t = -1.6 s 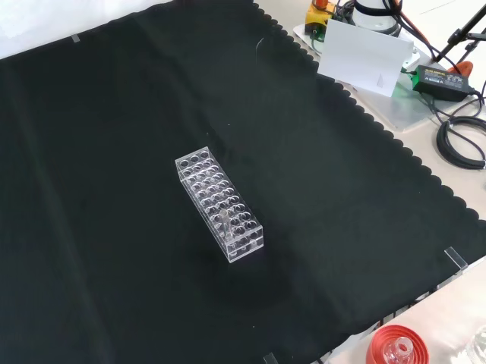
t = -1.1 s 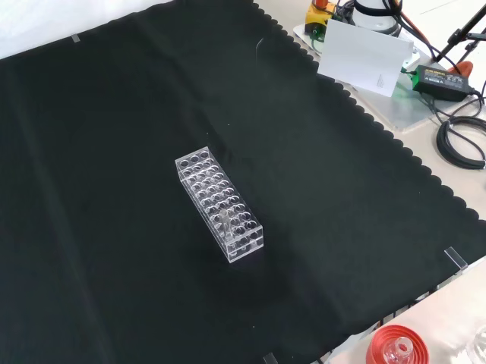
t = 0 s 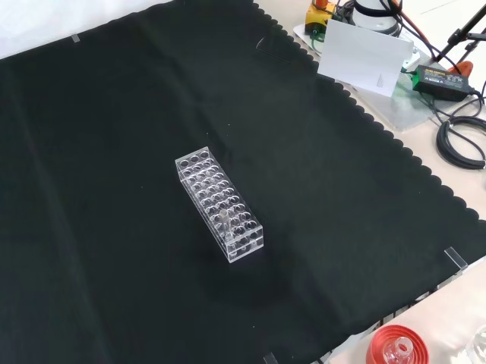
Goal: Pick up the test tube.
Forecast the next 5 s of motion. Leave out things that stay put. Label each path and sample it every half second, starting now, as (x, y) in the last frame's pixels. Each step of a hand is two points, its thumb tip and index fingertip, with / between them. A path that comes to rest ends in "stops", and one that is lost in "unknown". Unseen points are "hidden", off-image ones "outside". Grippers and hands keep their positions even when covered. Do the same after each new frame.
white five-fingered robot hand: outside outside outside (224, 115)/(161, 133) (240, 158)/(184, 188) (250, 193)/(204, 230) (249, 204)/(208, 242) (240, 205)/(200, 241) (222, 202)/(195, 226) (238, 196)/(214, 219) (238, 200)/(214, 222)

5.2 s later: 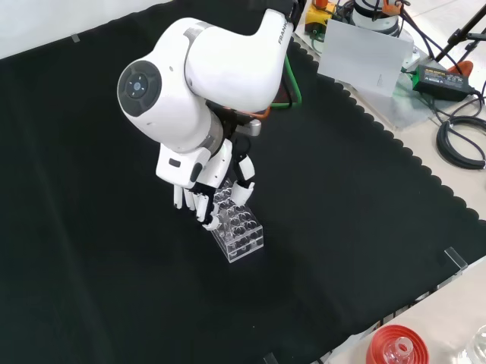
clear test tube: (228, 231) (228, 231) (229, 232) (231, 232) (229, 233) (227, 233) (226, 231) (223, 222) (217, 213) (203, 199) (198, 182)
white five-fingered robot hand: (238, 202)/(214, 224) (238, 205)/(219, 224) (238, 209)/(226, 224) (238, 213)/(230, 224) (235, 214)/(228, 224) (231, 214)/(225, 225) (229, 211)/(223, 222) (226, 201)/(219, 211) (220, 189)/(214, 200) (214, 175)/(207, 186) (210, 155)/(202, 165)

